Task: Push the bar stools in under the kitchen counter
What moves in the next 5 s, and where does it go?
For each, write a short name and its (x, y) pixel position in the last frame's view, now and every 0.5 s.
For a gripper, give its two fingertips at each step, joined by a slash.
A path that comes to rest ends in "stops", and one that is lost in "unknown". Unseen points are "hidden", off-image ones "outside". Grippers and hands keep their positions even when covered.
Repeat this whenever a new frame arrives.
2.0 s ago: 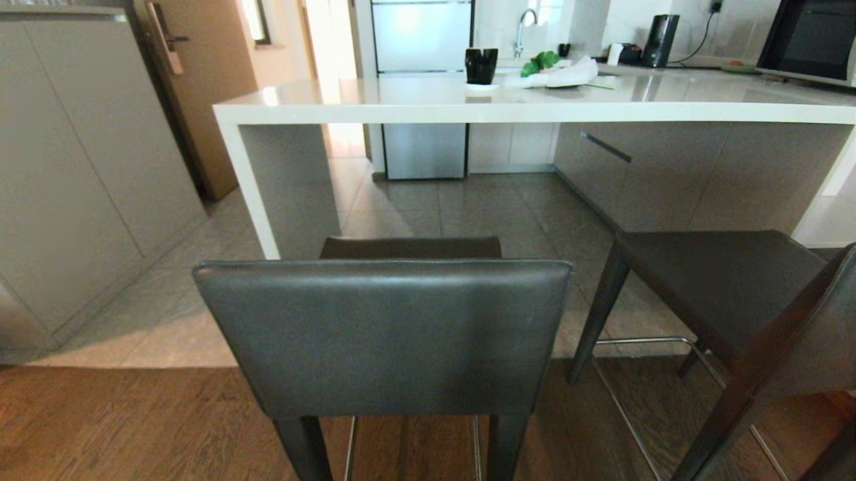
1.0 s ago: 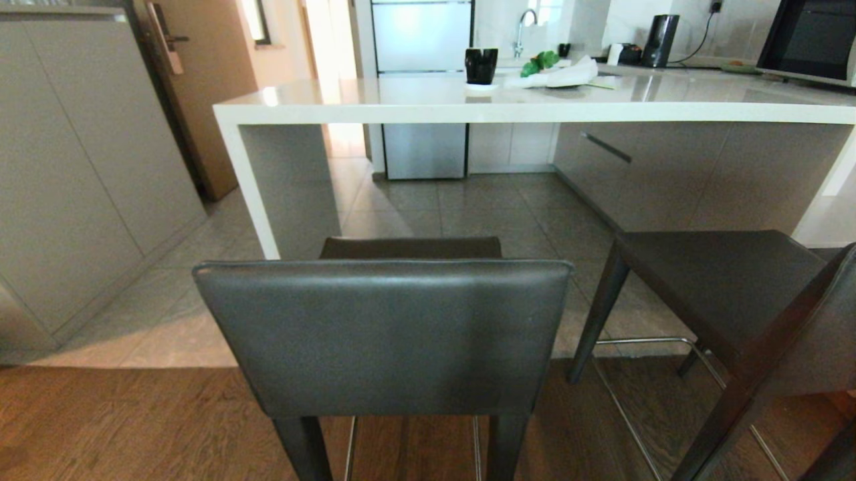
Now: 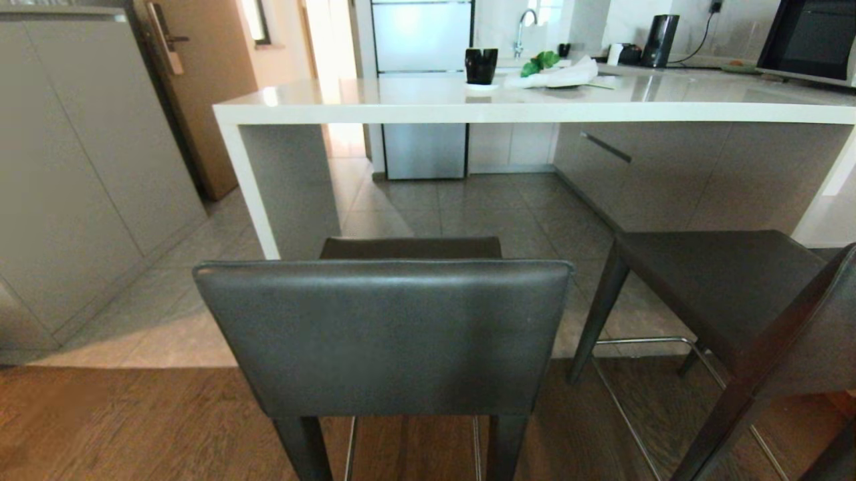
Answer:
dark grey leather bar stool: (746, 339) (745, 338) (744, 337) (735, 331) (726, 330) (706, 329) (678, 329) (649, 329) (600, 330) (533, 331) (482, 332)

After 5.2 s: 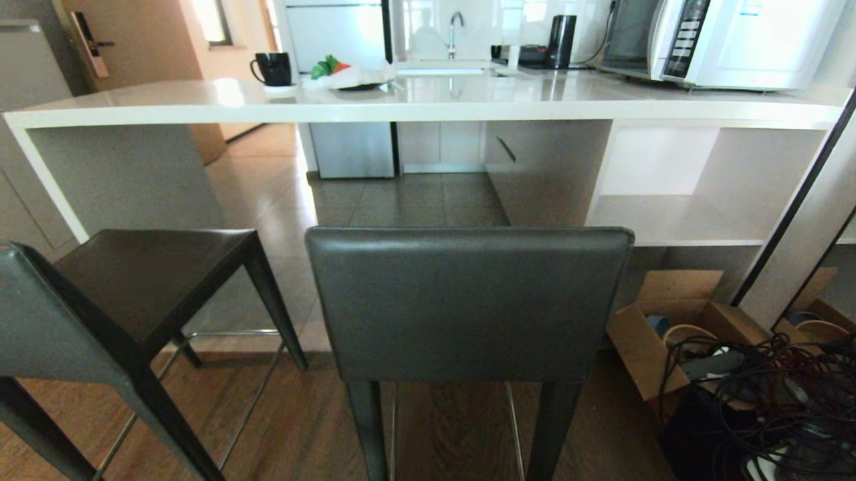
robot's left gripper: outside outside outside outside outside outside outside outside outside (131, 270)/(133, 270) (264, 269)/(266, 269)
robot's right gripper: outside outside outside outside outside outside outside outside outside (847, 281)/(849, 280) (718, 261)/(721, 260)

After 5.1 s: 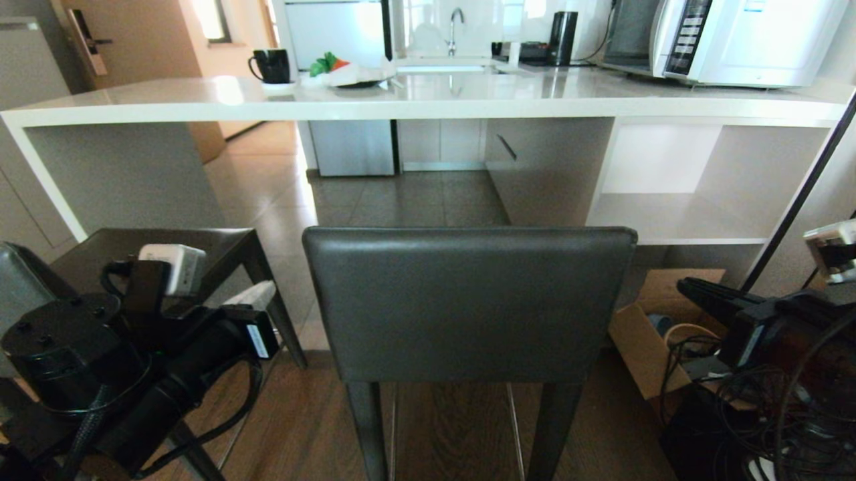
dark grey leather bar stool: (465, 333) (465, 329) (465, 328) (465, 327) (465, 327) (465, 327) (465, 327) (465, 327) (454, 323) (453, 316) (456, 306)
robot's left gripper: (279, 273)/(282, 273) (307, 286)/(309, 286) (320, 266)/(322, 267) (323, 299)/(325, 299) (328, 294)/(331, 295) (318, 304)/(320, 304) (316, 265)/(318, 265) (335, 259)/(337, 259) (339, 260)/(341, 260) (363, 277)/(365, 278) (366, 258)/(368, 258)
robot's right gripper: (688, 264)/(691, 263) (619, 265)/(621, 264) (616, 269)/(618, 269) (629, 271)/(631, 271) (616, 272)/(618, 271) (645, 278)/(647, 277) (661, 246)/(663, 245) (592, 245)/(594, 244) (568, 251)/(570, 251) (549, 234)/(551, 233) (547, 235)/(549, 234)

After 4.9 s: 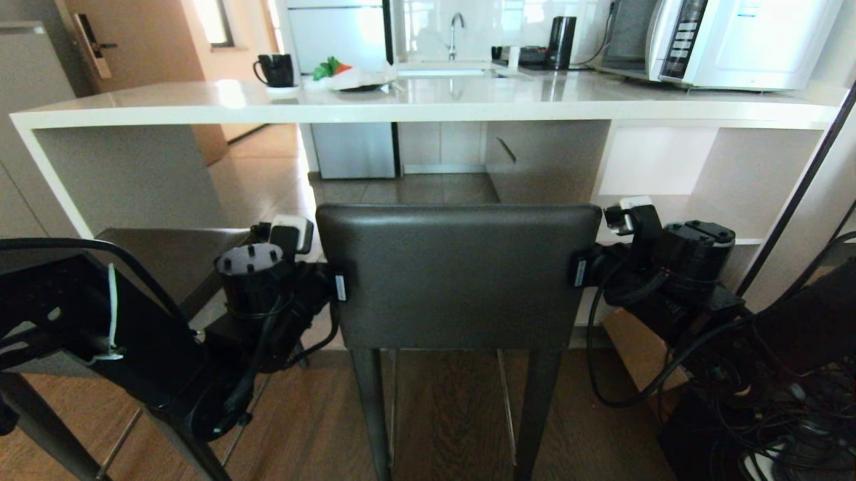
dark grey leather bar stool: (457, 307) (446, 299) (441, 293) (440, 289) (444, 283) stops
robot's left gripper: (369, 262)/(371, 262) (348, 241)/(350, 241) (347, 254)/(349, 254) (351, 248)/(353, 248) (356, 232)/(357, 232) (355, 236)/(356, 236) (354, 234)/(355, 235) stops
robot's right gripper: (548, 234)/(549, 234) (543, 235)/(544, 235) (533, 214)/(534, 214) (531, 218)/(533, 217) (536, 223)/(538, 223) (532, 219)/(533, 219) (531, 217)/(533, 216) stops

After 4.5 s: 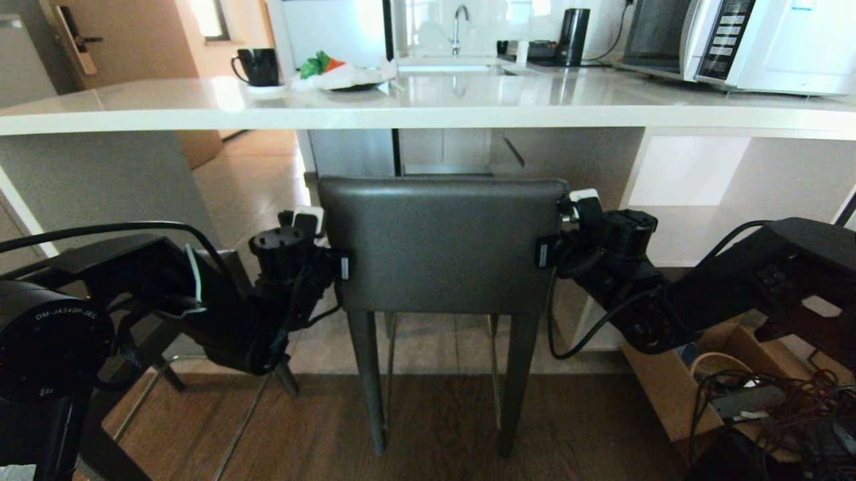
robot's left gripper: (354, 229)/(355, 229) (355, 229)/(356, 229) (356, 229)/(358, 229) (358, 228)/(360, 229) (346, 227)/(347, 227) (325, 224)/(326, 224) (264, 224)/(266, 224) (133, 233)/(137, 233) outside outside outside
robot's right gripper: (536, 214)/(537, 214) (537, 214)/(538, 214) (537, 215)/(539, 214) (538, 216)/(540, 216) (547, 210)/(549, 209) (558, 207)/(560, 207) (624, 214)/(626, 214) (753, 212)/(756, 212) outside outside outside

